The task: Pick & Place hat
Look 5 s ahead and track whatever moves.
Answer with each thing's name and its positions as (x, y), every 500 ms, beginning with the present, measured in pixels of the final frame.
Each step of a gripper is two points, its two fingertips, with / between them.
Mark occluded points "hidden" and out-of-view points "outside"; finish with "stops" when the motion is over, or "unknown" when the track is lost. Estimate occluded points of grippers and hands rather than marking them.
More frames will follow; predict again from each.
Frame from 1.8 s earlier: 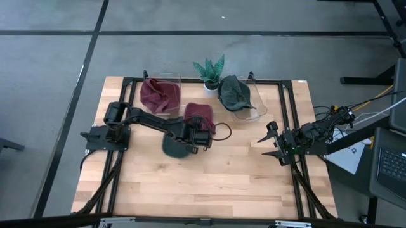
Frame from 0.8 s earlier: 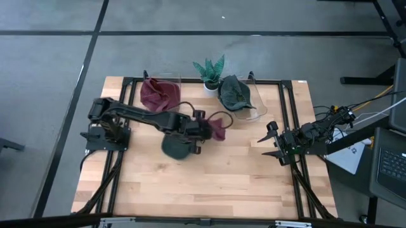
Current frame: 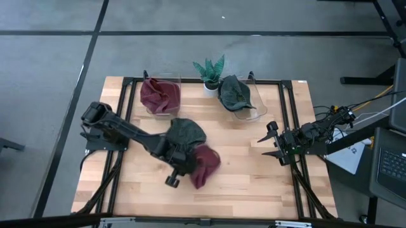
maroon baseball cap: (199, 164) (191, 174) (189, 174) (187, 175) (187, 175) (187, 175) (186, 176) (185, 177) (185, 177) (185, 181) (181, 186)
robot's left gripper: (189, 172)/(189, 172) (175, 182)/(175, 185) (169, 186)/(172, 192) (165, 188)/(170, 196) (164, 183)/(168, 192) (173, 174)/(178, 183) (168, 180)/(174, 189) (169, 181)/(174, 189) (170, 184)/(172, 187) (172, 187)/(172, 188) (168, 191)/(168, 192)

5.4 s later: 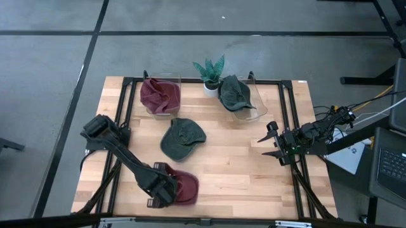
maroon baseball cap: (176, 186) (172, 176) (170, 162) (172, 136) (173, 111) (169, 92) (163, 84) (164, 86) (163, 89) (160, 93) (158, 95)
robot's left gripper: (161, 186)/(161, 187) (159, 177)/(158, 178) (162, 162)/(162, 162) (168, 137)/(169, 137) (170, 114)/(170, 114) (168, 93)/(168, 93) (158, 84)/(158, 84) (161, 86)/(161, 87) (164, 89)/(164, 89) (149, 96)/(149, 97) (145, 95)/(147, 101)

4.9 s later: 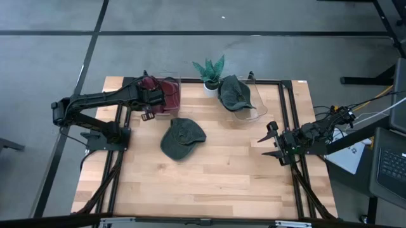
dark green baseball cap: (183, 138) (183, 138) (183, 138) (183, 138) (183, 138) (183, 138) (183, 138) (187, 153) stops
robot's left gripper: (145, 96)/(146, 101) (149, 89)/(153, 98) (166, 105)/(168, 116) (179, 134)/(181, 144) (186, 145)/(186, 155) (185, 144)/(184, 154) (183, 148)/(180, 157) (205, 157)/(204, 167) (215, 129)/(214, 139) (197, 138)/(189, 144) (190, 145)/(182, 149)

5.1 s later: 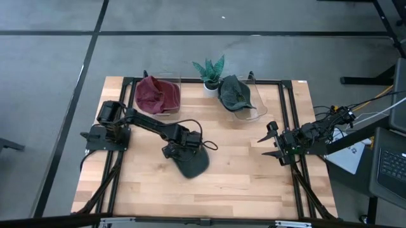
dark green baseball cap: (188, 156) (192, 159) (195, 162) (199, 159) (202, 148) (207, 133) (213, 113) (218, 92) (231, 84) (237, 83) (236, 87)
robot's left gripper: (189, 146)/(180, 150) (190, 150)/(183, 154) (188, 156)/(187, 158) (193, 157)/(193, 157) (198, 146)/(198, 146) (201, 133)/(201, 133) (207, 117)/(207, 117) (213, 93)/(213, 93) (231, 85)/(231, 85) (240, 85)/(240, 85) (240, 87)/(240, 87)

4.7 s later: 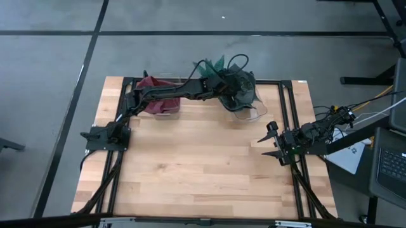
dark green baseball cap: (237, 85) (235, 87) (234, 89) (233, 91) stops
robot's left gripper: (240, 86)/(240, 86) (240, 88)/(240, 88) (234, 88)/(234, 88) (230, 91)/(230, 91) (230, 93)/(230, 94) (227, 94)/(228, 96) (233, 85)/(234, 93) (239, 87)/(240, 96) (224, 108)/(223, 118) (180, 125)/(180, 135) (164, 136)/(162, 145)

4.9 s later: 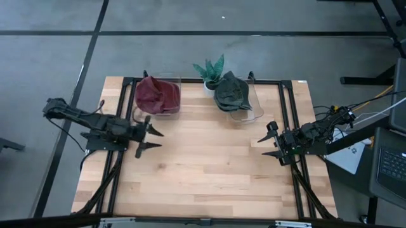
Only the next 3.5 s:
robot's left gripper: (164, 137)/(163, 145) (161, 135)/(159, 144) (161, 129)/(160, 138) stops

